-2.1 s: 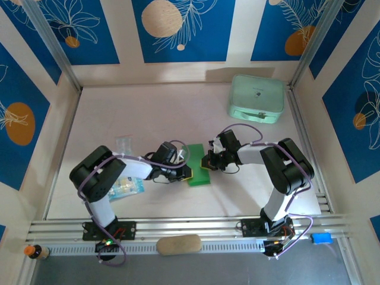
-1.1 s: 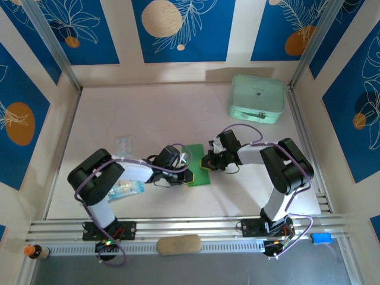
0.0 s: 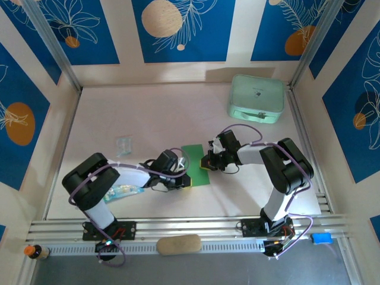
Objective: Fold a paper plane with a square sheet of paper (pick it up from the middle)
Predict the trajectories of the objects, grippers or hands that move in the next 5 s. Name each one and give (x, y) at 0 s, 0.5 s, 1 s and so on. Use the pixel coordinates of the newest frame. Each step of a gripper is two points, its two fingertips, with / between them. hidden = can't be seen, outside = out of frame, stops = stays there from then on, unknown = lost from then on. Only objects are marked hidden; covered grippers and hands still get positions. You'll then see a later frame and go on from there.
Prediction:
robot's left gripper: (191, 185)/(191, 185) (187, 186)/(187, 186) (190, 176)/(190, 176) (188, 176)/(189, 176) (189, 169)/(189, 169) (188, 164)/(188, 164) (187, 162)/(188, 162) (189, 153)/(190, 153) (185, 152)/(186, 152) (180, 146)/(180, 146) (178, 143)/(178, 143)

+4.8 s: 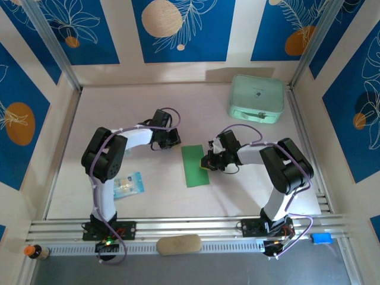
robot's left gripper: (178, 143)/(179, 143) (184, 141)/(184, 141) (191, 150)/(191, 150) (190, 151)/(190, 151) (190, 151)/(190, 151) (190, 151)/(190, 151) (190, 151)/(192, 150) (187, 145)/(193, 144) (194, 164)/(199, 166) (201, 175)/(208, 183) (200, 172)/(207, 182)
robot's right gripper: (201, 166)/(201, 166) (202, 160)/(205, 161) (209, 173)/(214, 176) (206, 181)/(212, 185) (203, 178)/(209, 182) (201, 171)/(205, 174) (203, 171)/(203, 172) (202, 168)/(202, 169) (201, 164)/(203, 165) stops

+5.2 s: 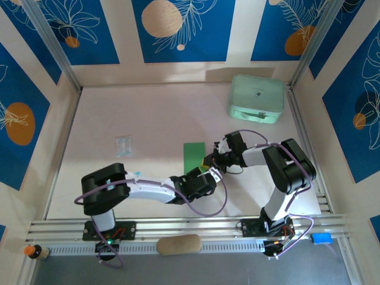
robot's left gripper: (200, 172)/(206, 181) (201, 175)/(201, 175) (202, 172)/(202, 172) (206, 173)/(206, 173) (205, 173)/(205, 173) (205, 173)/(205, 173) (198, 171)/(198, 171) (193, 173)/(193, 173) stops
robot's right gripper: (202, 165)/(202, 166) (202, 164)/(203, 165) (216, 160)/(219, 163) (214, 172)/(215, 173) (212, 174)/(212, 174) (212, 178)/(212, 178) stops

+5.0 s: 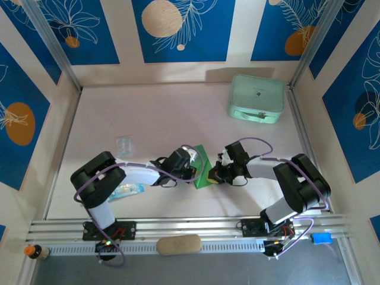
robot's right gripper: (209, 179)/(209, 179) (209, 178)/(209, 178) (209, 178)/(209, 178) (209, 178)/(209, 178) (209, 178)/(209, 178) (209, 177)/(209, 177) (203, 169)/(203, 169) (201, 171)/(201, 171) (203, 169)/(203, 169) (203, 167)/(203, 167) (207, 164)/(207, 164)

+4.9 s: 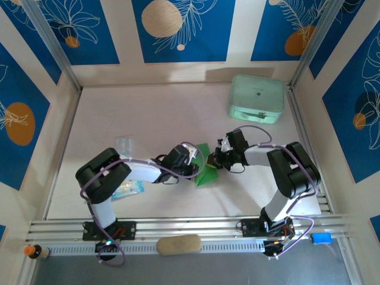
robot's left gripper: (197, 170)/(197, 170) (196, 170)/(196, 170) (196, 170)/(196, 170) (196, 170)/(196, 170) (196, 170)/(196, 170) (196, 170)/(196, 170) (191, 164)/(196, 165) (205, 173)/(206, 173) (206, 177)/(206, 177) (203, 181)/(204, 181) (200, 185)/(201, 185)

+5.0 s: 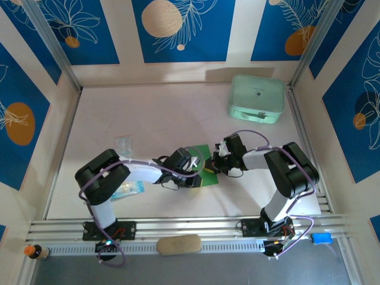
robot's left gripper: (200, 185)/(201, 185) (198, 184)/(199, 184) (201, 179)/(201, 179) (201, 180)/(201, 180) (201, 180)/(201, 180) (202, 180)/(202, 180) (202, 180)/(202, 180) (204, 179)/(204, 179) (209, 176)/(210, 176) (205, 178)/(207, 178) (197, 187)/(198, 187)
robot's right gripper: (205, 168)/(205, 168) (205, 168)/(205, 168) (205, 168)/(205, 168) (202, 171)/(202, 171) (205, 171)/(205, 171) (214, 162)/(214, 162) (212, 156)/(212, 156) (211, 166)/(211, 166) stops

